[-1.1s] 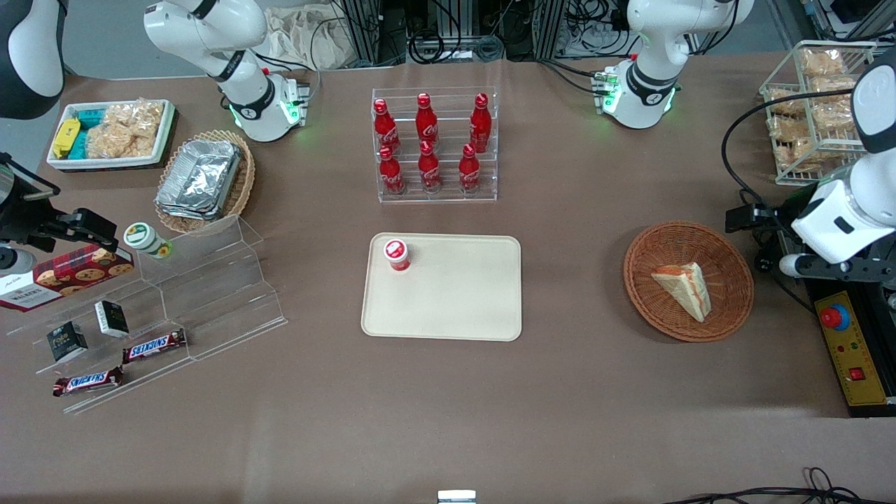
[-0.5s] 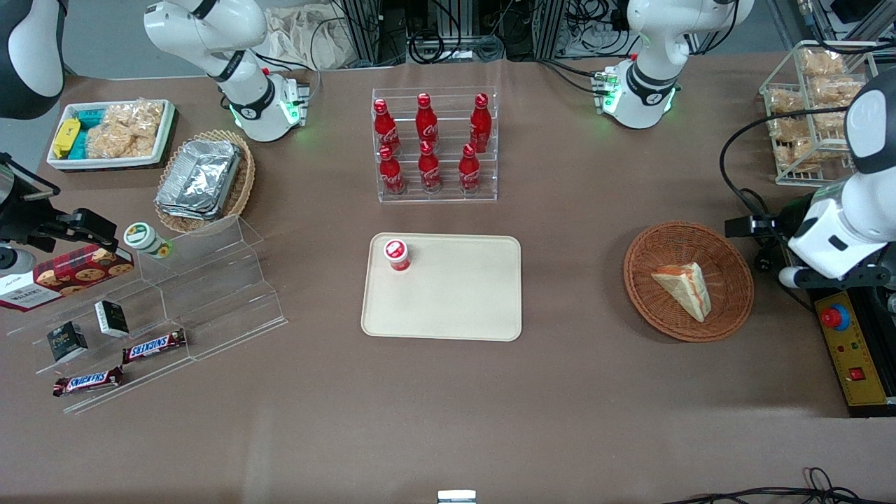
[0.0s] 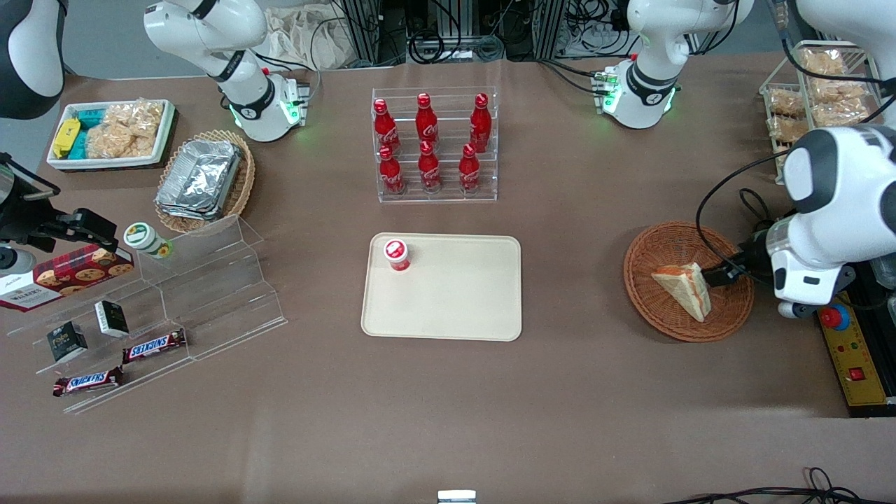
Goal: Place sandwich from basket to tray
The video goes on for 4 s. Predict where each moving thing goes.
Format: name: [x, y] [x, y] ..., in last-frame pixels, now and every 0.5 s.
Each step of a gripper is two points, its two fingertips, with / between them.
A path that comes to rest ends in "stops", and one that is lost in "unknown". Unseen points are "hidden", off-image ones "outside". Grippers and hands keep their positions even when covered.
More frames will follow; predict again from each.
triangular sandwich: [683, 288] [683, 288] [683, 288] [691, 286] [689, 277] hidden hidden hidden [498, 295]
gripper: [710, 282]/[743, 256] [690, 293]/[711, 263] [685, 294]/[706, 265] [683, 284]/[695, 270] [693, 273]/[701, 268] [588, 270]/[598, 269] [500, 290]/[508, 290] [489, 289]/[510, 287] [511, 291]/[552, 284]

